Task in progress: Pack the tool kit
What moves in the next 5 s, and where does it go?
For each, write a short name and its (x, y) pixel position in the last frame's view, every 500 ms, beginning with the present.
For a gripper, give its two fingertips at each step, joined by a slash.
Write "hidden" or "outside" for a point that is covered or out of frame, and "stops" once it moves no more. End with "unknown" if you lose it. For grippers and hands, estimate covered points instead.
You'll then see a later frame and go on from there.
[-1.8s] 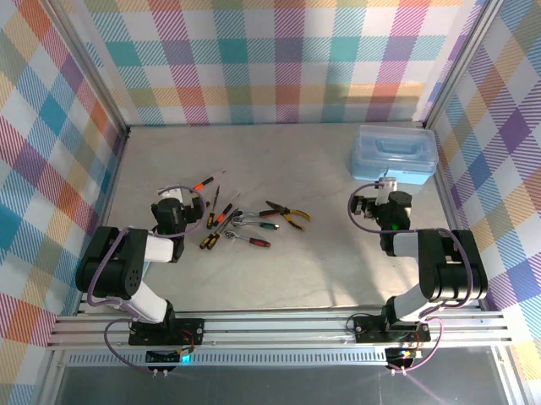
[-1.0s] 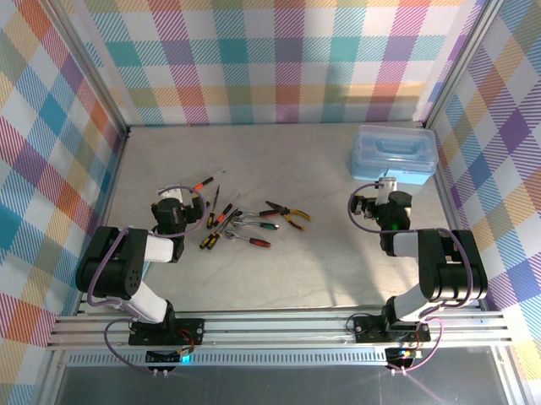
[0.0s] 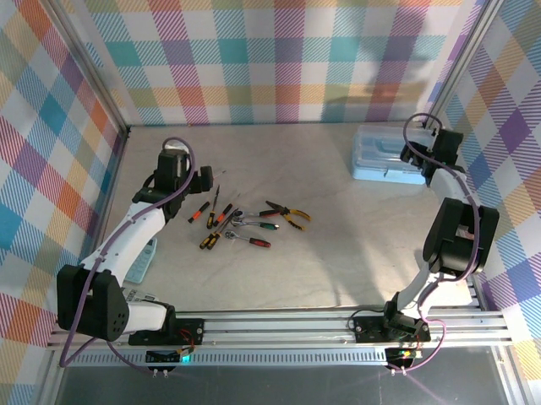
blue toolbox with clear lid: (394, 154) (394, 154) (387, 158) (361, 176) (355, 181) (356, 179) (352, 180) (351, 181) (348, 178) (340, 173) (330, 169)
robot's left gripper: (172, 174)/(204, 172) (175, 180)/(206, 178) (178, 181)/(209, 180) (212, 184)/(241, 189) (272, 179)/(298, 189) (294, 178)/(318, 186) (295, 164)/(319, 171) (257, 177)/(283, 183) (249, 186)/(275, 192) (249, 180)/(275, 185) (247, 179)/(274, 185)
robot's right gripper: (410, 150)/(438, 161) (421, 146)/(448, 157) (414, 152)/(439, 164) (373, 184)/(395, 199) (379, 163)/(407, 174) (372, 159)/(397, 166) (354, 180)/(379, 185) (353, 164)/(380, 168) (351, 171)/(369, 173) (351, 164)/(362, 172) (344, 165)/(347, 176)

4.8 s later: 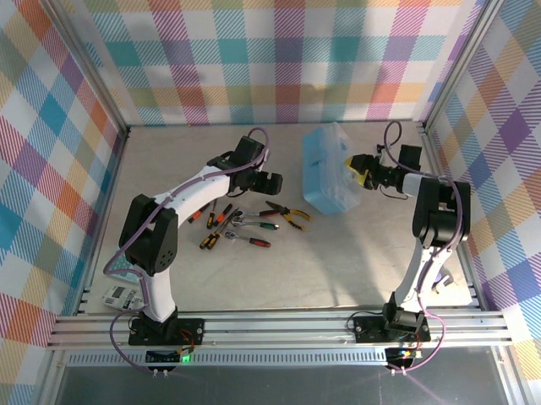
robot's left gripper: (248, 179)/(275, 184) (247, 179)/(274, 185) (248, 178)/(275, 184) (293, 150)/(314, 144) (307, 158)/(324, 145) (309, 160)/(327, 147) (307, 160)/(325, 147) (310, 158)/(327, 143) (313, 157)/(327, 141) (313, 155)/(323, 138) (316, 151)/(324, 136)
robot's right gripper: (345, 165)/(349, 174) (344, 166)/(349, 179) (353, 158)/(363, 173) (335, 155)/(348, 160) (339, 158)/(350, 164) (329, 157)/(341, 161) (324, 156)/(336, 158) (322, 156)/(334, 157) (323, 152)/(335, 153) stops

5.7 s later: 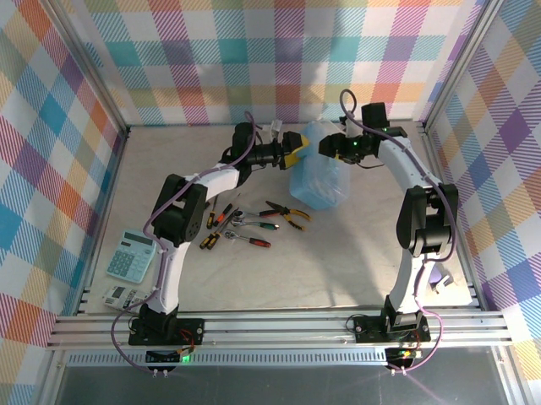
robot's left gripper: (302, 157)/(309, 144) (301, 159)/(309, 145) (299, 165)/(308, 151) (299, 167)/(307, 153) (294, 171)/(302, 156) (292, 175)/(300, 161) (292, 177)/(302, 163) (290, 181)/(300, 168) (285, 185)/(294, 172) (268, 175)/(282, 164) (259, 183)/(278, 173)
robot's right gripper: (320, 151)/(331, 156) (331, 152)/(345, 157) (332, 150)/(347, 155) (313, 139)/(328, 144) (308, 138)/(325, 143) (354, 148)/(376, 157) (340, 155)/(354, 164) (313, 142)/(328, 147) (305, 144)/(322, 149) (322, 146)/(345, 147) (312, 159)/(333, 157)

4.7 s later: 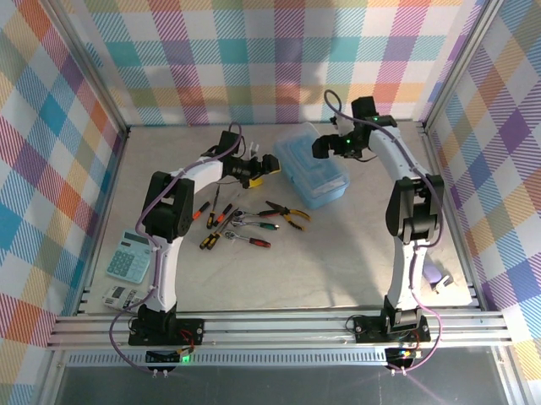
robot's left gripper: (263, 181)/(280, 170) (258, 185)/(277, 175) (261, 178)/(280, 168) (264, 174)/(282, 165) (273, 163)/(290, 152) (311, 139)/(322, 128) (309, 146)/(321, 136) (309, 144)/(320, 132) (320, 149)/(330, 136) (323, 140)/(333, 128) (325, 137)/(335, 124)
robot's right gripper: (315, 154)/(337, 154) (314, 158)/(332, 157) (320, 157)/(336, 160) (338, 154)/(347, 164) (340, 151)/(345, 163) (340, 151)/(345, 162) (340, 151)/(345, 163) (340, 150)/(344, 161) (338, 146)/(347, 161) (338, 144)/(360, 148) (329, 173)/(358, 165)

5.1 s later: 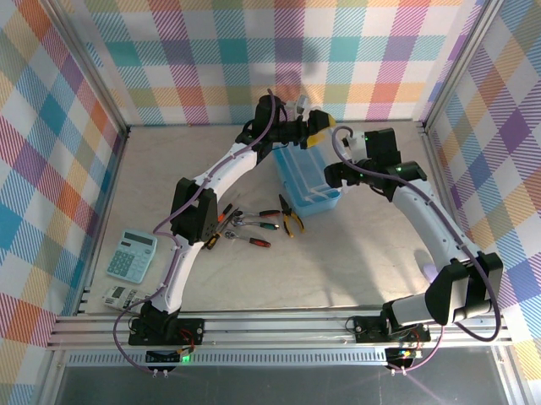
blue toolbox with clear lid: (310, 165) (311, 165) (312, 165) (321, 163) (321, 163) (321, 163) (325, 164) (338, 167) stops
robot's left gripper: (325, 137)/(335, 124) (325, 137)/(336, 124) (313, 133)/(324, 122) (277, 149)/(292, 140) (270, 177)/(289, 170) (276, 178)/(296, 171) (272, 184)/(293, 178) (273, 184)/(294, 178) (267, 177)/(290, 173) (260, 206)/(283, 210) (275, 223)/(289, 225)
robot's right gripper: (330, 173)/(359, 164) (327, 173)/(352, 163) (335, 166)/(353, 160) (341, 164)/(360, 159) (343, 163)/(361, 159) (343, 163)/(361, 159) (346, 161)/(364, 159) (376, 160)/(403, 162) (365, 160)/(396, 161) (350, 174)/(380, 173) (349, 178)/(378, 178)

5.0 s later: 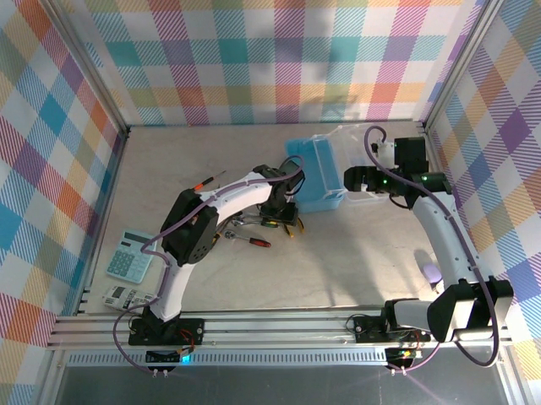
yellow-handled pliers: (290, 216) (290, 216) (290, 216) (289, 208) (294, 183) (299, 171) (299, 169) (300, 167) (306, 173) (303, 179) (303, 182)
robot's left gripper: (275, 222)/(289, 224) (280, 220)/(289, 222) (284, 220)/(284, 220) (281, 223)/(281, 223) (288, 182)/(288, 182) (295, 175)/(296, 175) (294, 175)/(295, 175) (226, 161)/(251, 155) (201, 190)/(229, 183) (200, 190)/(228, 184) (199, 198)/(228, 194)
robot's right gripper: (349, 178)/(377, 178) (347, 182)/(375, 182) (346, 184)/(374, 183) (340, 178)/(365, 178) (315, 178)/(332, 179) (303, 176)/(313, 177) (302, 175)/(304, 175) (306, 167)/(308, 167) (312, 176)/(314, 176) (306, 178)/(307, 178) (289, 165)/(308, 163)

